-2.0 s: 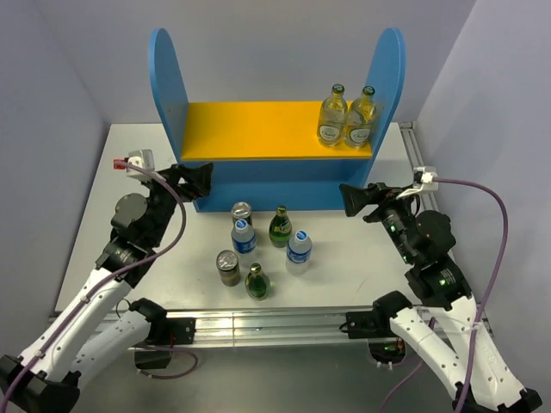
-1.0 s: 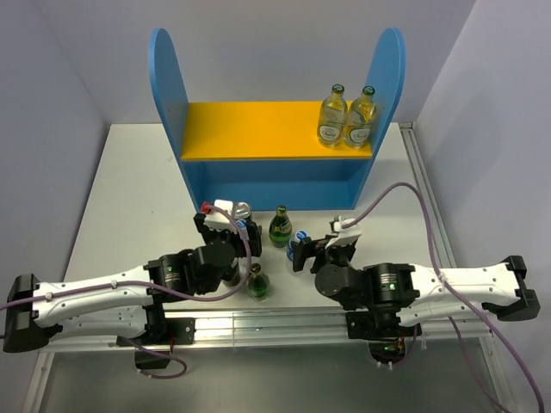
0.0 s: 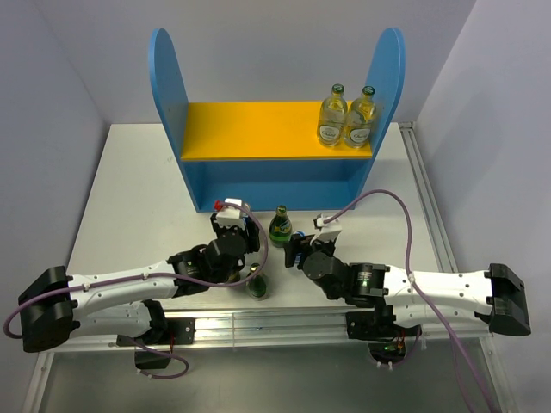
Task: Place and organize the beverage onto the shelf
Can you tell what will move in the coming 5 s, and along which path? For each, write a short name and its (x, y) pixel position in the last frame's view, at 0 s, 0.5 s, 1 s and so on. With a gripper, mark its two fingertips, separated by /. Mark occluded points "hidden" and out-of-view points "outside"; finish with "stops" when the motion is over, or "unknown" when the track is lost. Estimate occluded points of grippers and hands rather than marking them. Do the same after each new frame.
clear water bottle with blue label: (244, 240) (244, 235) (232, 194) (207, 116) (200, 105) (201, 103) (200, 97) stops
clear water bottle with blue label: (298, 253) (297, 251) (299, 252) (302, 253) (304, 253) (307, 253) (311, 248) (300, 202) (261, 122) (241, 108) (224, 109)
robot's left gripper: (238, 223)/(258, 225) (237, 223)/(257, 227) (238, 180)/(261, 185) (194, 92)/(221, 91) (179, 89)/(203, 86) (176, 87)/(214, 81) (169, 86)/(208, 78) (137, 120)/(177, 108) (145, 146)/(183, 137) (147, 148)/(185, 140) (148, 149)/(186, 141)
robot's right gripper: (284, 242)/(308, 238) (288, 240)/(304, 238) (291, 240)/(307, 238) (297, 240)/(313, 239) (300, 240)/(316, 239) (301, 241)/(317, 239) (305, 242)/(321, 239) (296, 189)/(315, 184) (244, 100)/(267, 96) (224, 94)/(243, 91) (211, 93)/(230, 91)

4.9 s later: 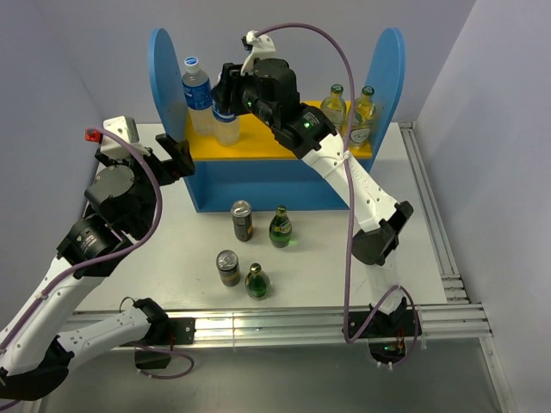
robot's left gripper: (148, 149)/(186, 140) (148, 149)/(186, 141) (158, 159)/(197, 152) (201, 203)/(234, 204) (230, 208)/(260, 212) (230, 214)/(259, 217) (233, 219)/(251, 220) (228, 217)/(246, 218) (211, 199)/(229, 197) (206, 184)/(223, 181) (205, 176)/(222, 172)
robot's right gripper: (212, 93)/(230, 91) (203, 90)/(236, 87) (221, 137)/(256, 128) (266, 223)/(298, 214) (296, 228)/(326, 223) (304, 230)/(334, 226) (304, 233)/(334, 229) stops

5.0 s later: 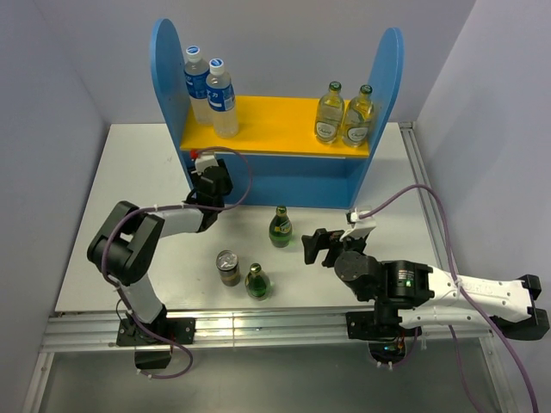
black and yellow can: (228, 268) (228, 268) (228, 268) (228, 268) (228, 268) (228, 268) (227, 267) (228, 251) (225, 216) hidden hidden
robot's left gripper: (205, 177)/(222, 173) (201, 177)/(228, 170) (202, 183)/(231, 178) (206, 211)/(235, 207) (212, 248)/(240, 247) (215, 265)/(245, 264) (220, 265)/(241, 264) (225, 254)/(244, 254) (225, 221)/(243, 220) (232, 192)/(249, 192) (226, 179)/(243, 177)
robot's right gripper: (303, 236)/(334, 232) (304, 237)/(334, 233) (306, 239)/(336, 236) (304, 242)/(334, 239) (304, 245)/(334, 242) (306, 246)/(335, 244) stops

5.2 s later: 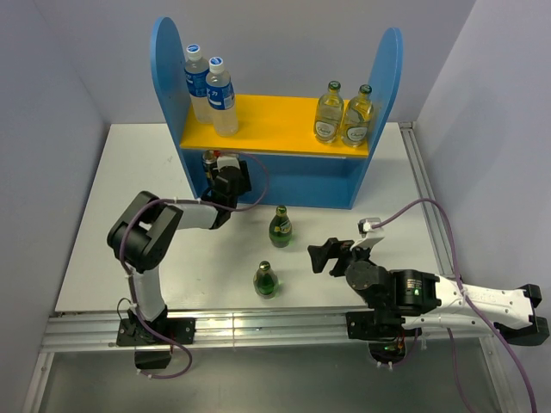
robot's left gripper: (228, 175)/(245, 174) (224, 168)/(240, 166) (223, 163)/(240, 161) (221, 167)/(237, 165) (218, 172)/(239, 169) (212, 179)/(238, 176) (214, 186)/(242, 183) (219, 197)/(248, 196) (202, 197)/(233, 195) (194, 204)/(225, 202) (192, 205)/(223, 203)
robot's right gripper: (309, 247)/(337, 245) (309, 248)/(337, 246) (308, 249)/(336, 246) (308, 249)/(336, 246) (308, 249)/(336, 246) (308, 249)/(336, 246) (305, 250)/(334, 247) (293, 250)/(322, 246) (276, 253)/(305, 246) (270, 232)/(299, 229) (266, 223)/(294, 222)

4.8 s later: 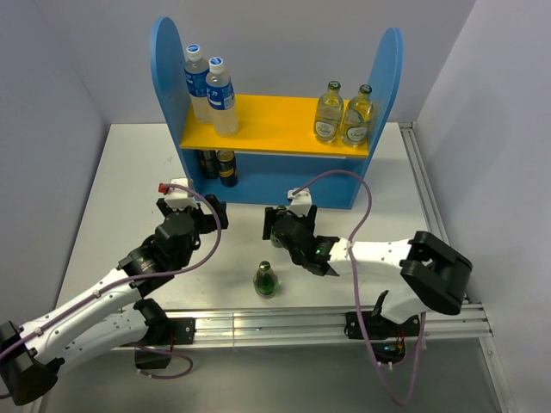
green glass bottle: (280, 228) (280, 225) (283, 221) (293, 212) (306, 184) (327, 181) stops
robot's right gripper: (267, 220)/(295, 219) (267, 225)/(294, 224) (270, 219)/(293, 220) (281, 214)/(304, 214) (291, 184)/(313, 188) (316, 183)/(336, 191) (322, 182)/(342, 193) (319, 179)/(342, 192) (313, 182)/(338, 193) (307, 187)/(333, 197) (298, 222)/(326, 228)

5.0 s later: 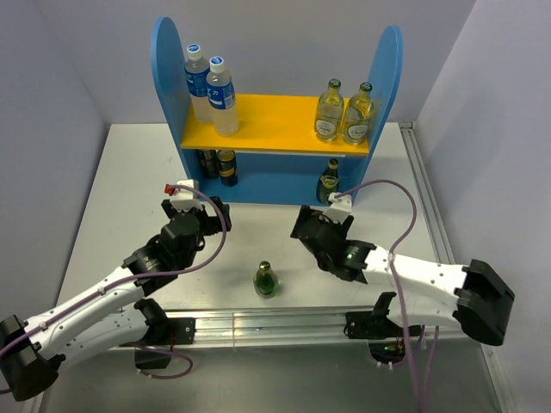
green glass bottle: (266, 281) (266, 281) (266, 281) (272, 281) (276, 282) (277, 282) (277, 282) (278, 268) (281, 240) (284, 212) (296, 190)
robot's left gripper: (196, 207)/(227, 206) (212, 233)/(241, 233) (223, 249)/(252, 251) (234, 252)/(262, 257) (234, 252)/(263, 258) (229, 272)/(260, 275) (243, 291)/(273, 301) (264, 272)/(291, 285) (274, 264)/(294, 274) (275, 218)/(295, 226) (294, 186)/(314, 193)
robot's right gripper: (299, 220)/(327, 226) (297, 242)/(326, 244) (303, 246)/(331, 246) (305, 247)/(334, 246) (307, 247)/(335, 246) (309, 246)/(337, 246) (311, 245)/(339, 245) stops

